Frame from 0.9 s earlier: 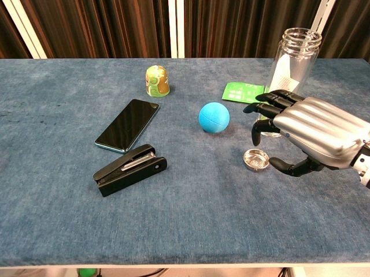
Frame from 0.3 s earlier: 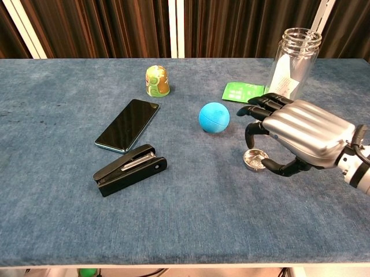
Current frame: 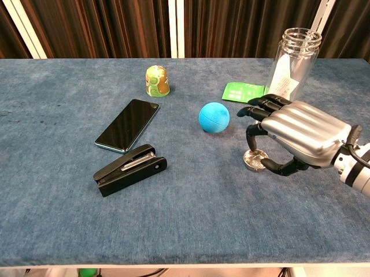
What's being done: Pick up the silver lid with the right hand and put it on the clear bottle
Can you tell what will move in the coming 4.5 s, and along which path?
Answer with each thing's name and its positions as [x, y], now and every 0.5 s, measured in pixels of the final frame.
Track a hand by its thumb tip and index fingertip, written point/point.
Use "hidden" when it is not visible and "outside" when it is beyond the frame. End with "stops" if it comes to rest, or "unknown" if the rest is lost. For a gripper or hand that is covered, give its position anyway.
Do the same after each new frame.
silver lid: [256, 160] [258, 161] [246, 157] [238, 44] hidden [310, 3] [309, 20] [306, 29] [304, 35] [302, 39]
five-fingered robot hand: [262, 161]/[253, 149] [260, 159]/[259, 155] [247, 154]/[246, 149] [247, 36]/[243, 28] outside [315, 0]/[311, 0] [312, 10]/[310, 5] [308, 20]/[307, 15] [309, 27]/[307, 6] [309, 32]/[306, 0]

